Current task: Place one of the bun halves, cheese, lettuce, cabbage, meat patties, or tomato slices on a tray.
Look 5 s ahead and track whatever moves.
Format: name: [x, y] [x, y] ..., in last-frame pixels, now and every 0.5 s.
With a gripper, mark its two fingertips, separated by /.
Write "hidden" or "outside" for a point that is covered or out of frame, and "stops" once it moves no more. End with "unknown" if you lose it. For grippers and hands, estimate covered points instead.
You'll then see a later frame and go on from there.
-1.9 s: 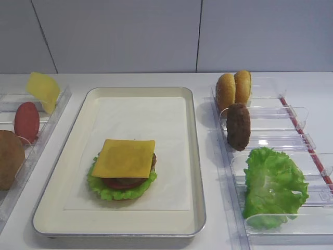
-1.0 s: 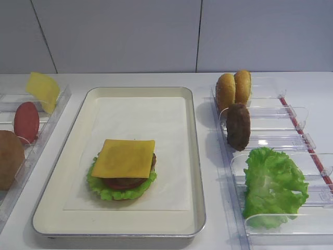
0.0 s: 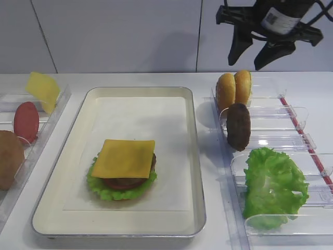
sesame top bun half: [225, 93] [225, 93] [225, 93] [225, 93] [225, 92] [213, 80] [194, 60] [171, 75] [146, 96] [129, 111] [120, 127]
robot's right gripper: [228, 59]/[250, 64] [216, 66]/[235, 70] [215, 79]/[234, 82] [215, 82]/[232, 85] [218, 85]/[229, 87] [215, 54]/[226, 55] [188, 36]/[198, 41] [184, 62]/[194, 68] [155, 67]/[164, 78] [133, 93]/[142, 102] [126, 115]/[134, 125]

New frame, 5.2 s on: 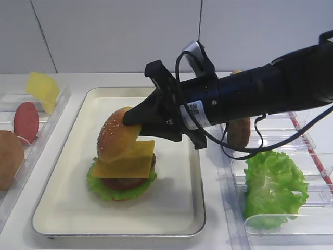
sesame top bun half: [119, 134] [119, 137] [119, 140] [119, 142] [119, 145] [119, 149] [119, 154] stops
robot's right gripper: [127, 116]/[135, 125] [128, 117]/[136, 126] [129, 118]/[137, 127] [127, 125]/[134, 134] [128, 131]/[136, 139] [130, 139]/[139, 147] [135, 148]/[147, 156] [144, 146]/[157, 156] [162, 117]/[178, 125] [243, 117]/[265, 118] [316, 111]/outside

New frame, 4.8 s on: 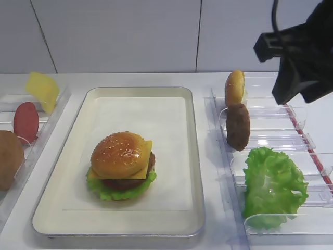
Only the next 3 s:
robot's right gripper: [279, 95]/[304, 94] outside outside stops

